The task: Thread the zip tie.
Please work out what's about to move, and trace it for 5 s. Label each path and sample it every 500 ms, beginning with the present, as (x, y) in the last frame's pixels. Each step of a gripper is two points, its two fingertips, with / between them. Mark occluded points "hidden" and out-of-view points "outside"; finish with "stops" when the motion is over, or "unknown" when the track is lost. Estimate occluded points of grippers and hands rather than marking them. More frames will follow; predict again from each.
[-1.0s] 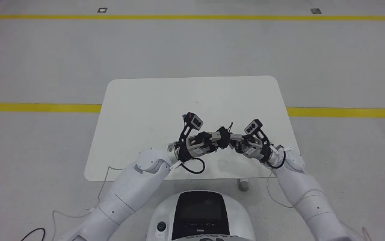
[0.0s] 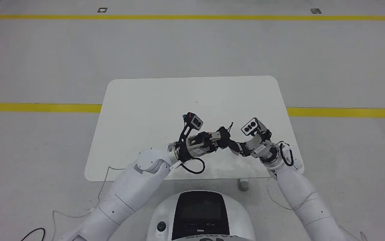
robot's right gripper: (258, 118)/(226, 146) (250, 115)/(224, 140) (251, 121)/(227, 139) (255, 128)/(229, 139) (230, 132)/(235, 127) (224, 135)/(239, 122) (222, 132)/(231, 124) (226, 129)/(226, 129) (226, 131)/(226, 131) (223, 137)/(234, 125) (224, 134)/(229, 128)

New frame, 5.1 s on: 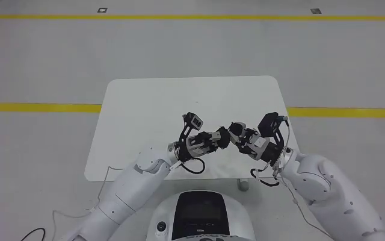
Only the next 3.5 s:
robot's right gripper: (224, 134)/(228, 128) (227, 129)/(228, 129) (225, 136)/(225, 136) (224, 135)/(225, 135) (224, 141)/(224, 140) (228, 135)/(232, 132) (248, 134)/(261, 122) (273, 115)/(273, 114)

